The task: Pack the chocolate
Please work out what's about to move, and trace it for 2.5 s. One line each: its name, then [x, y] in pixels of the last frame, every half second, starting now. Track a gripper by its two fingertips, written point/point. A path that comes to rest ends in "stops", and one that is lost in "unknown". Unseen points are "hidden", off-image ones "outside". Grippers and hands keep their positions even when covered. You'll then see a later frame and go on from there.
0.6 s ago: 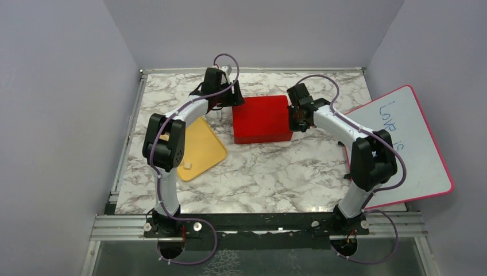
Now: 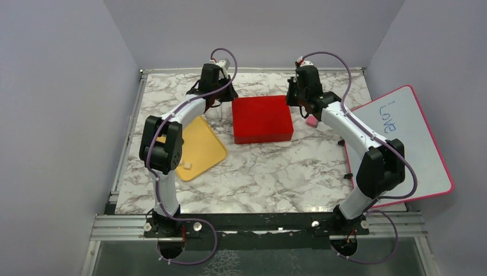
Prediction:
robot's left gripper: [237, 96]/[237, 96] [239, 96]/[239, 96] [237, 97]/[240, 97] [237, 107]/[240, 107] [238, 127]/[242, 126] [224, 108]/[242, 110]
robot's right gripper: [287, 99]/[287, 99] [278, 96]/[278, 96] [277, 99]/[277, 99] [272, 115]/[272, 115] [272, 130]/[272, 130] [273, 115]/[291, 115]

